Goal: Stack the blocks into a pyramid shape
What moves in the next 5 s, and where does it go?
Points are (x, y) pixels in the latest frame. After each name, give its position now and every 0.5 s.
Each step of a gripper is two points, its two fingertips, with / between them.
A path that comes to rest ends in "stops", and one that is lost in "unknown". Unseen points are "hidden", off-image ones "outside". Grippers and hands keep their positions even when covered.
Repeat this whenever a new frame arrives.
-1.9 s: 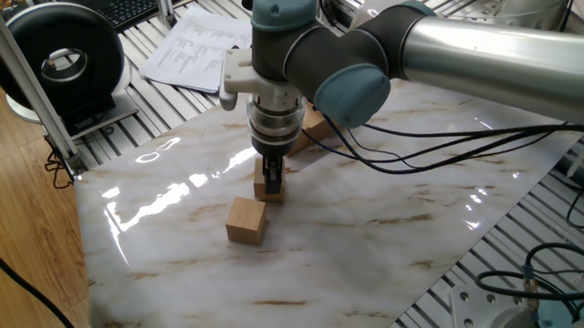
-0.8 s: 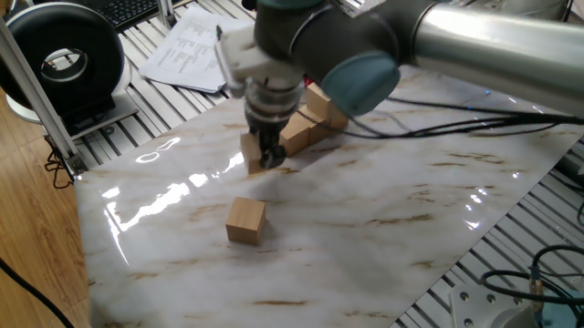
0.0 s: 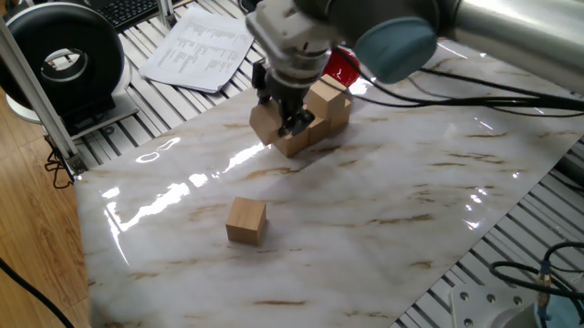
wooden cube: (269, 122) (276, 122) (284, 122) (293, 136) (307, 151) (323, 163) (324, 161) (320, 155) (308, 148) (301, 144) (301, 145)
gripper: (273, 124)/(272, 123) (281, 119)/(281, 119) (286, 123)/(286, 123) (295, 137)/(294, 137) (307, 154)/(307, 154) (321, 163)/(321, 163) (324, 162)/(324, 162) (322, 158)/(322, 157) (306, 149)/(306, 148) (301, 147)/(301, 147) (300, 150)/(300, 150)

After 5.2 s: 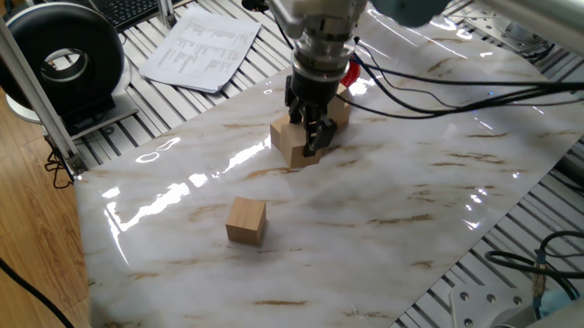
wooden cube: (300, 145) (303, 136) (296, 132) (287, 128) (280, 125) (273, 120) (262, 110) (259, 108) (263, 103) (274, 95) (287, 87)
gripper: (300, 147)/(300, 146) (303, 138)/(303, 138) (298, 131)/(298, 131) (286, 128)/(286, 127) (279, 127)/(279, 127) (273, 124)/(273, 124) (261, 112)/(261, 112) (258, 110)/(258, 109) (261, 107)/(261, 107) (275, 96)/(275, 96) (287, 89)/(287, 88)

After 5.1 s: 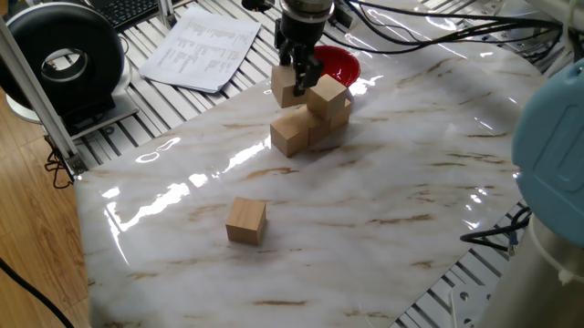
wooden cube: (290, 86) (291, 86) (291, 86) (293, 90) (296, 93) (300, 96) (301, 96) (301, 98) stops
gripper: (289, 88)/(289, 88) (289, 89)/(289, 89) (291, 88)/(291, 88) (292, 92)/(292, 91) (297, 95)/(297, 95) (300, 98)/(299, 98) (301, 99)/(300, 99) stops

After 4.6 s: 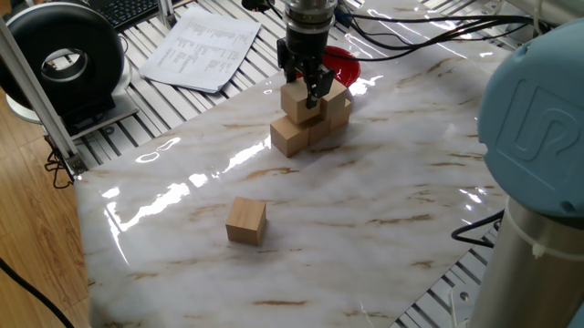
gripper: (299, 102)/(299, 102) (299, 103)/(299, 103) (298, 104)/(297, 103) (298, 105)/(297, 104) (299, 106)/(299, 105) (299, 107)/(297, 104) (299, 108)/(296, 105) (300, 110)/(295, 105) (303, 111)/(296, 105) (307, 113)/(293, 102) (309, 115)/(291, 100)

